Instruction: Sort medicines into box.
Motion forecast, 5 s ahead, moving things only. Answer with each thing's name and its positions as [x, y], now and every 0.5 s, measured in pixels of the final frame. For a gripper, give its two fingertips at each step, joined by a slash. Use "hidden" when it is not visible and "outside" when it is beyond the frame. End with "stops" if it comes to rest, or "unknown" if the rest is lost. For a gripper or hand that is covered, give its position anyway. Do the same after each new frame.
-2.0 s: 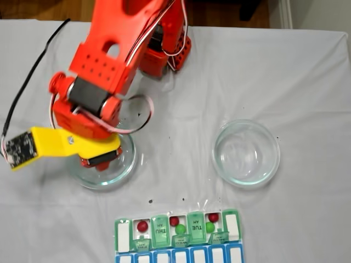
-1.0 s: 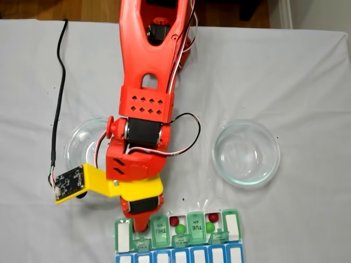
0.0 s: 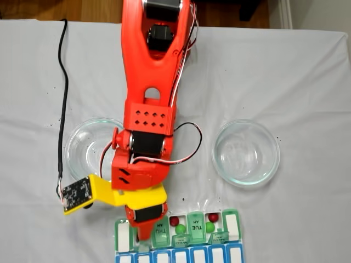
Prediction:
green MON lid: [219, 237] [219, 237] [219, 237] [219, 237] [219, 237] [219, 237] [218, 236] [216, 230] [214, 227] stops
gripper: [140, 230]/[143, 240] [140, 227]/[146, 247] [146, 219]/[146, 219] [215, 235]/[215, 235] [220, 232]/[220, 232] [219, 232]/[219, 232] [222, 244]/[222, 244] [212, 225]/[212, 225] [208, 208]/[208, 208] [218, 209]/[218, 209] [213, 215]/[213, 215]

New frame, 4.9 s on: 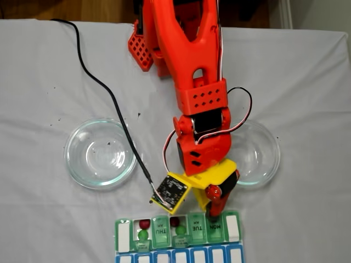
green WED lid: [181, 241] [181, 241] hidden [179, 232] stops
green FRI lid: [143, 245] [143, 245] [143, 245] [143, 245] [143, 245] [143, 245] [143, 245] [143, 244] [143, 236] [143, 233] [143, 233]
gripper: [213, 214]/[213, 214] [196, 244]/[196, 244] [178, 252]/[178, 252] [182, 239]/[182, 239] [179, 222]/[179, 222] [179, 218]/[179, 218] [162, 253]/[162, 253] [135, 256]/[135, 256] [141, 240]/[141, 240] [142, 233]/[142, 233] [148, 217]/[148, 217]

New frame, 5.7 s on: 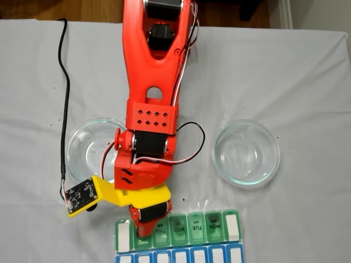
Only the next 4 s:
gripper: [149, 203]/[149, 203] [150, 195]/[150, 195] [150, 187]/[150, 187] [145, 201]/[145, 201] [160, 150]/[160, 150] [164, 118]/[164, 118] [164, 115]/[164, 115] stops

